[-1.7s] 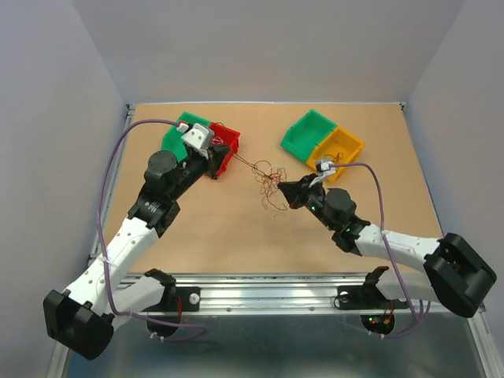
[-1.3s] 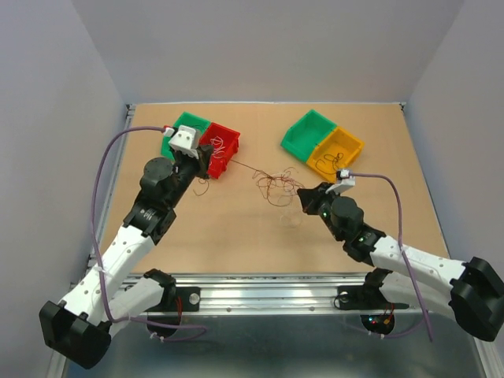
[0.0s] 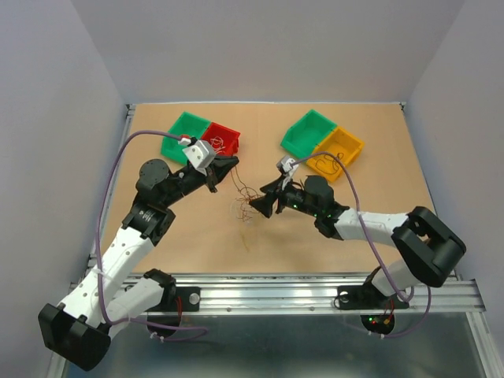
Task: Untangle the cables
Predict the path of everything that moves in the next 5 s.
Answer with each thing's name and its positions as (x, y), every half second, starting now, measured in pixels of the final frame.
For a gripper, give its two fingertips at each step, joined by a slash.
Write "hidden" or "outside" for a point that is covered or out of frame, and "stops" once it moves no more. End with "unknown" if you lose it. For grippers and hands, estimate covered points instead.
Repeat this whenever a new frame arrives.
white cable: (243, 207) (248, 199) (254, 192) (272, 194) (283, 193) (272, 196) (273, 196) (269, 196) (269, 196) (271, 205) (272, 213)
yellow cable: (245, 220) (251, 208) (258, 198) (273, 205) (289, 205) (275, 207) (277, 207) (272, 206) (275, 205) (278, 215) (279, 222)
black cable: (247, 199) (256, 194) (265, 190) (274, 195) (266, 197) (266, 195) (266, 195) (267, 195) (266, 198) (266, 203) (267, 209)
red cable: (249, 203) (260, 196) (271, 191) (283, 192) (280, 183) (274, 183) (274, 183) (272, 183) (272, 183) (277, 189) (280, 196)
brown cable: (243, 188) (242, 180) (241, 174) (249, 183) (275, 192) (270, 191) (271, 191) (269, 191) (269, 194) (272, 199) (274, 206)
robot's left gripper: (238, 158)/(238, 158) (218, 143)/(218, 143) (190, 139)/(190, 139) (222, 149)/(224, 151) (244, 162)/(257, 183) (262, 177)/(264, 179) (263, 176)/(266, 182) (263, 172)/(268, 182) (263, 180)/(263, 180) (267, 190)/(267, 190) (270, 198)/(270, 198)
robot's right gripper: (248, 203)/(258, 190) (262, 197)/(262, 197) (300, 198)/(300, 198) (311, 203)/(311, 203) (287, 172)/(287, 172) (281, 170)/(281, 170) (278, 173)/(278, 173) (277, 173)/(277, 173) (277, 170)/(277, 170) (286, 180)/(297, 168) (276, 206)/(283, 194)

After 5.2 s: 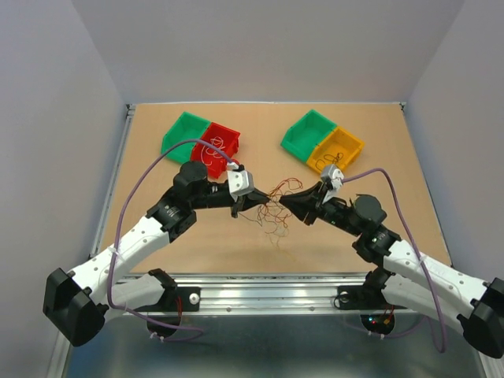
white cable: (272, 214) (272, 184) (265, 164) (246, 161) (224, 159) (197, 178) (209, 181) (193, 154) (153, 114) (111, 112) (113, 122)
yellow cable: (279, 222) (279, 193) (273, 171) (253, 165) (228, 162) (194, 181) (206, 185) (189, 156) (150, 132) (122, 123) (128, 129)
black cable: (267, 210) (280, 206) (291, 203) (297, 205) (291, 208) (246, 205) (239, 225) (243, 218) (247, 213) (255, 210) (260, 208)
red cable: (280, 198) (305, 191) (324, 188) (331, 191) (317, 194) (198, 221) (233, 235) (222, 223) (217, 217) (261, 215) (289, 215)
brown cable: (274, 207) (277, 184) (277, 169) (265, 168) (240, 167) (198, 198) (218, 206) (200, 177) (161, 156) (124, 135) (127, 133)
robot's left gripper: (270, 198)/(270, 198) (228, 152)/(228, 152) (208, 143)/(208, 143) (150, 131)/(150, 131) (139, 122)/(139, 122) (176, 135)/(176, 135) (178, 131)/(178, 131) (170, 100)/(170, 100) (86, 44)/(86, 44) (1, 11)/(1, 11) outside
robot's right gripper: (279, 199)/(279, 198) (333, 179)/(333, 179) (343, 187)/(343, 187) (351, 185)/(351, 185) (333, 189)/(346, 192) (278, 206)/(295, 194) (228, 217)/(234, 193) (206, 224)/(208, 211) (218, 206)/(218, 206) (264, 211)/(267, 210) (288, 213)/(308, 212)

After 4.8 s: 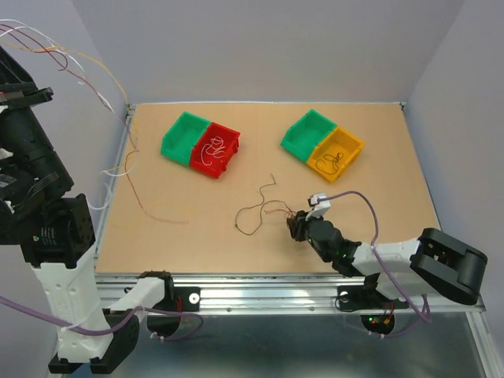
white cable: (85, 110) (154, 140) (204, 169) (223, 196) (223, 206) (225, 202) (228, 195) (249, 191) (242, 170) (249, 179) (256, 198)
yellow cable: (106, 118) (160, 144) (204, 175) (227, 209) (229, 207) (236, 200) (245, 191) (255, 185) (252, 154) (260, 154) (290, 158)
black cable: (260, 208) (261, 208) (261, 208) (260, 209) (260, 209) (260, 209) (261, 209) (266, 210) (267, 208) (267, 207) (272, 206)
red cable: (287, 214) (294, 216) (297, 219) (295, 221) (295, 221) (295, 221) (295, 221) (302, 220) stops
brown cable: (102, 122) (163, 148) (202, 183) (207, 225) (208, 226) (211, 224) (216, 220) (239, 215) (241, 189) (247, 186) (250, 204)
robot's left gripper: outside (82, 49)/(82, 49) (182, 119)/(182, 119) (216, 168)/(216, 168) (216, 168)/(216, 168) (217, 163)/(217, 163) (213, 158)/(217, 163) (190, 132)/(216, 152) (196, 107)/(222, 128) (237, 111)/(255, 131) (257, 114)/(267, 125)
robot's right gripper: (287, 218)/(293, 216) (285, 211)/(307, 205) (280, 215)/(300, 203) (250, 220)/(263, 202) (244, 208)/(258, 191) (246, 213)/(261, 196) (254, 205)/(254, 205) (256, 155)/(256, 155) (243, 103)/(243, 103) (237, 106)/(237, 106) (237, 110)/(237, 110)

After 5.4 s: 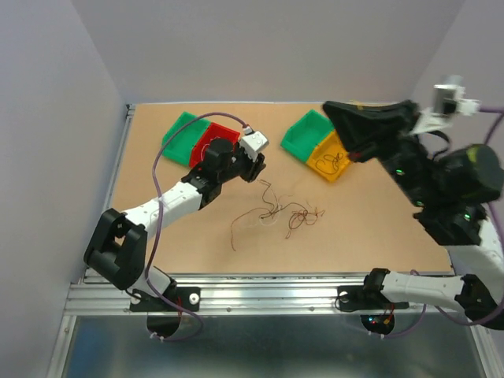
white cable: (261, 214) (250, 217) (240, 211) (230, 209) (243, 220) (260, 228) (259, 228) (248, 221) (230, 208) (221, 200) (221, 198)
yellow cable: (315, 161) (329, 161) (287, 154) (285, 154) (281, 154) (298, 161) (305, 161) (303, 171) (297, 188) (294, 197) (296, 198)
black cable: (277, 205) (274, 227) (265, 216) (264, 216) (268, 218) (274, 224) (274, 223) (266, 219) (252, 214) (244, 212) (246, 216)
red cable: (302, 220) (301, 226) (300, 225) (299, 225) (299, 225) (299, 225) (299, 225) (296, 226) (290, 226) (286, 227) (285, 228)
brown cable: (252, 218) (264, 246) (240, 230) (239, 227) (243, 235) (252, 240) (252, 240) (245, 233) (232, 221) (226, 214) (225, 203)
robot's left gripper: (257, 157)/(264, 164) (227, 160)/(238, 169) (233, 149)/(248, 169) (214, 141)/(237, 159) (240, 168)/(248, 198) (268, 190)/(270, 211) (273, 191)/(276, 206) (240, 159)/(240, 159) (227, 125)/(227, 125) (233, 126)/(233, 126) (234, 125)/(234, 125)
robot's right gripper: (320, 101)/(320, 101) (356, 96)/(356, 96) (304, 99)/(304, 99) (303, 97)/(303, 97) (285, 100)/(285, 100) (305, 95)/(305, 95) (334, 91)/(334, 91) (306, 134)/(306, 134) (276, 189)/(300, 179) (239, 218)/(253, 196) (213, 197)/(225, 175)

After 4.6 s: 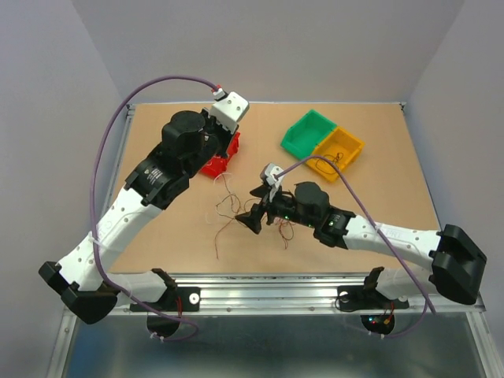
white cable: (221, 199) (221, 197) (213, 191) (178, 228) (171, 242) stops
black cable: (244, 212) (246, 216) (240, 211) (238, 221) (238, 223) (243, 221) stops
brown cable: (226, 213) (225, 201) (199, 183) (141, 179) (197, 199) (217, 202) (211, 202) (232, 202) (258, 191) (258, 191) (255, 189)
robot's left gripper: (234, 126)/(234, 126) (232, 118)/(232, 118) (160, 45)/(160, 45) (111, 48)/(111, 48) (199, 75)/(199, 75) (229, 92)/(229, 92) (240, 109)/(240, 109) (234, 107)/(234, 107) (216, 110)/(232, 118) (213, 113)/(235, 126) (240, 155)/(249, 177)
robot's right gripper: (234, 217)/(247, 194) (213, 194)/(222, 179) (229, 203)/(230, 202) (242, 214)/(255, 201) (232, 208)/(243, 183) (217, 184)/(226, 166) (224, 171)/(225, 169) (226, 172)/(226, 172) (272, 164)/(272, 164) (275, 166)/(275, 166) (259, 155)/(259, 155)

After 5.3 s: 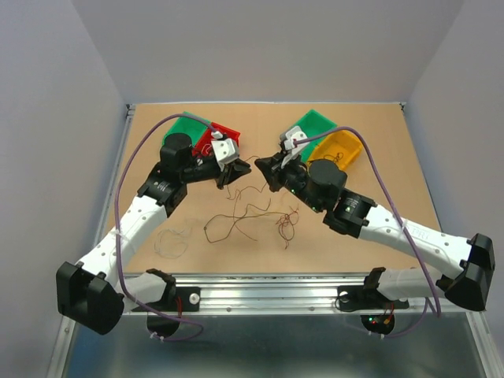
brown cable: (247, 195) (247, 197) (253, 206) (259, 212) (260, 211) (256, 209) (258, 200) (268, 171) (277, 141) (289, 118) (310, 114)
robot's left gripper: (251, 167)/(251, 170) (257, 173)/(257, 173) (260, 183)/(261, 194) (261, 184)/(261, 195) (259, 183)/(260, 196) (263, 200)/(263, 200) (262, 191)/(262, 191) (258, 187)/(258, 187) (268, 147)/(268, 147) (285, 102)/(285, 102) (299, 109)/(299, 109)
robot's right gripper: (254, 160)/(254, 160) (254, 159)/(254, 159) (254, 165)/(254, 165) (252, 169)/(252, 169) (252, 170)/(252, 170) (251, 173)/(251, 173) (273, 176)/(273, 176) (284, 190)/(284, 190) (282, 189)/(304, 182) (317, 186)/(339, 185) (322, 184)/(344, 184)

